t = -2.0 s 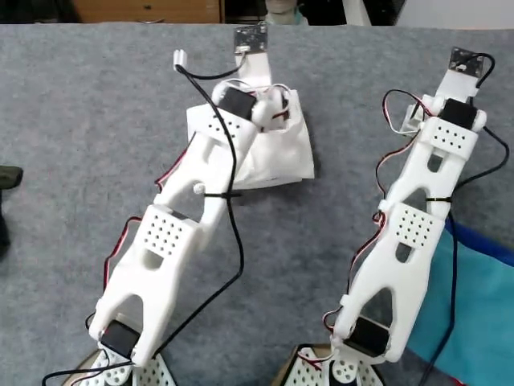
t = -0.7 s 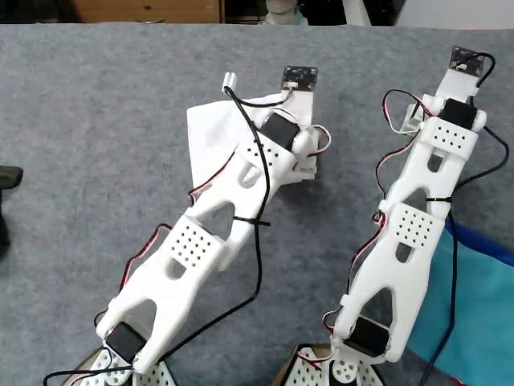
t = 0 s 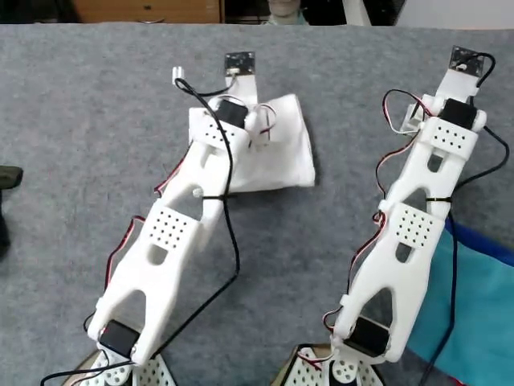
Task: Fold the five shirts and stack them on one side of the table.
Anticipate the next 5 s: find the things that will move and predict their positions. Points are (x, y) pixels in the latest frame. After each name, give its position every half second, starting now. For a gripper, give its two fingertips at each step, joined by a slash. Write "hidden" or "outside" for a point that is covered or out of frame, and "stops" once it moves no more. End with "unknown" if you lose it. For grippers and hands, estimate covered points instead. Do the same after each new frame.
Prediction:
left gripper: (239, 141)/(247, 140) (257, 145)/(265, 145) (275, 155)/(284, 156) (295, 165)/(303, 166) (255, 149)/(263, 148) (214, 133)/(222, 130) (183, 124)/(194, 118) (167, 122)/(185, 106) (173, 125)/(195, 102) (183, 129)/(201, 110) (191, 128)/(200, 118)
right gripper: (439, 138)/(430, 135) (439, 138)/(430, 135) (439, 138)/(430, 135) (439, 138)/(430, 135) (439, 138)/(430, 135) (439, 138)/(430, 135) (439, 138)/(430, 135) (430, 137)/(421, 134) (425, 136)/(416, 133) (425, 136)/(416, 133) (408, 133)/(399, 131)

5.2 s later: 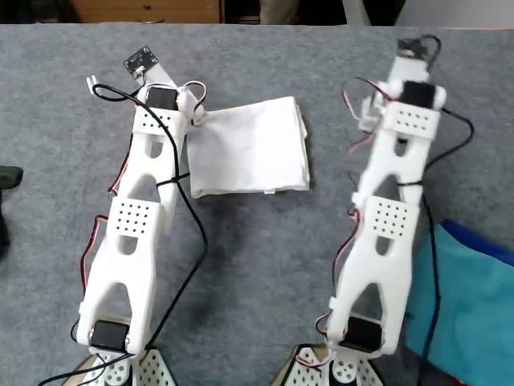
white folded shirt: (247, 149) (247, 149) (247, 149) (247, 149) (247, 149) (247, 147) (276, 145) (362, 167) (466, 253) (480, 291) (475, 299)
left gripper: (194, 125)/(199, 121) (194, 125)/(199, 121) (194, 125)/(199, 121) (194, 125)/(199, 121) (194, 125)/(199, 121) (194, 125)/(199, 121) (222, 117)/(228, 113) (301, 131)/(306, 128) (400, 199)/(406, 198) (415, 226)/(428, 227) (344, 174)/(360, 173)
right gripper: (398, 131)/(387, 129) (370, 114)/(352, 112) (317, 158)/(292, 154) (304, 171)/(275, 170) (299, 170)/(273, 169) (299, 166)/(291, 166) (330, 160)/(322, 159) (426, 179)/(419, 177) outside outside outside

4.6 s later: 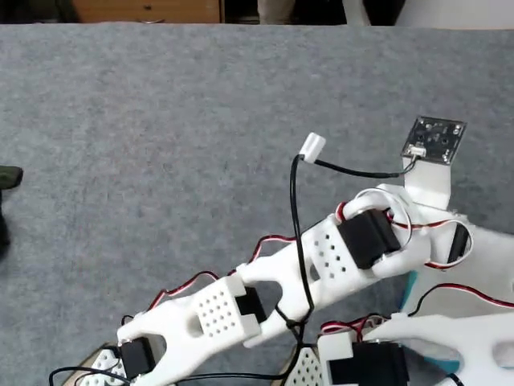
white folded shirt: (480, 295) (474, 300) (468, 303) stops
dark green printed shirt: (3, 205) (3, 205) (3, 205) (3, 205) (5, 203) (7, 203) (10, 201) (10, 201) (45, 200) (80, 198) (117, 200)
left gripper: (415, 228)/(430, 229) (326, 161)/(343, 159) (255, 107)/(273, 103) outside outside (3, 187)/(22, 177) (87, 179)/(109, 169) outside outside (131, 189)/(139, 187) (150, 197)/(169, 187)
right gripper: outside outside (486, 276)/(471, 265) (400, 217)/(379, 211) (350, 183)/(328, 185) (297, 152)/(279, 155) (273, 125)/(256, 128) (267, 130)/(251, 133) (269, 130)/(253, 133) (270, 129)/(254, 132) (290, 127)/(273, 129)

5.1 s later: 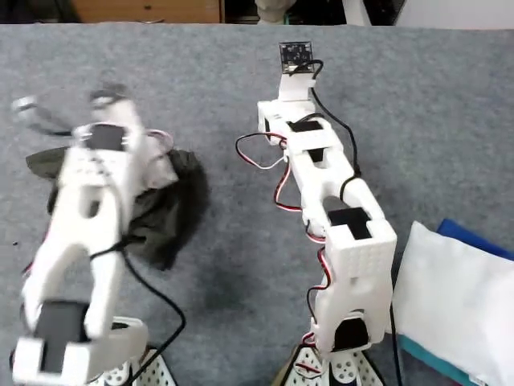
dark green printed shirt: (124, 200) (124, 200) (124, 200) (124, 200) (124, 200) (124, 200) (122, 200) (109, 205) (80, 217) (72, 229) (72, 233)
left gripper: (155, 199)/(177, 187) (67, 221)/(84, 202) outside outside (71, 207)/(88, 200) (82, 209)/(101, 197) (78, 206)/(92, 197) (67, 203)/(74, 199) outside outside outside
right gripper: (295, 126)/(277, 128) (295, 126)/(277, 128) (295, 127)/(277, 128) (295, 127)/(277, 129) (294, 128)/(277, 129) (294, 128)/(276, 129) (294, 128)/(276, 129) (282, 132)/(264, 135) (251, 142)/(234, 148) (147, 183)/(131, 198) (134, 206)/(126, 214)

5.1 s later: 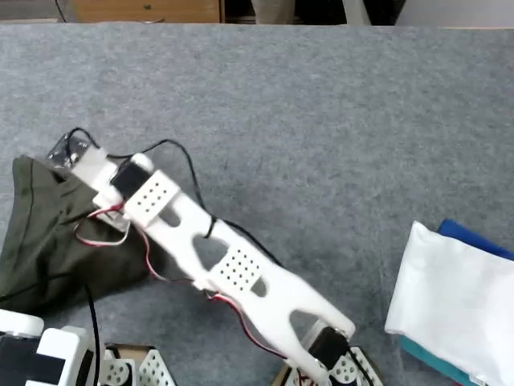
dark green printed shirt: (72, 233) (87, 225) (116, 228) (128, 236) (127, 238) (125, 240) (132, 243) (139, 245) (157, 249) (153, 253) (153, 253)
left gripper: outside (6, 304)/(11, 300) (37, 290)/(42, 285) (49, 289)/(54, 285) (22, 310)/(27, 305) (18, 312)/(22, 307) (38, 308)/(43, 304) (58, 305)/(63, 300) (66, 304)/(71, 299) stops
right gripper: (131, 211)/(124, 217) (161, 180)/(155, 185) (239, 187)/(233, 191) (328, 230)/(309, 238) (268, 210)/(250, 219) (206, 214)/(193, 223) (253, 221)/(242, 228) (299, 229)/(292, 233) (328, 261)/(322, 265) (293, 231)/(277, 242) (275, 212)/(261, 222)

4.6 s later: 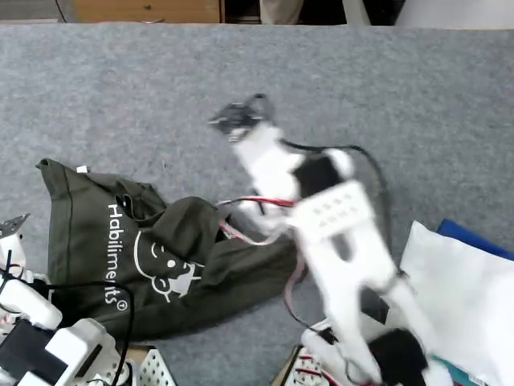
dark green printed shirt: (153, 254) (153, 252) (154, 251) (154, 249) (154, 250) (153, 250) (153, 251) (153, 251) (153, 251) (159, 249) (167, 246)
left gripper: (66, 304)/(71, 299) (67, 305)/(71, 300) (67, 306)/(72, 301) (68, 306)/(73, 302) (47, 310)/(53, 304) (26, 313)/(32, 307) (9, 317)/(16, 310) (6, 324)/(16, 314) (34, 247)/(48, 231) (54, 244)/(64, 232) (68, 265)/(76, 261)
right gripper: (286, 225)/(268, 237) (273, 209)/(259, 218) (259, 192)/(249, 198) (246, 175)/(239, 179) (266, 196)/(257, 201) (287, 216)/(275, 223) (301, 224)/(286, 232) (286, 181)/(270, 189) (259, 177)/(243, 185) (265, 164)/(253, 169) (281, 146)/(274, 148)

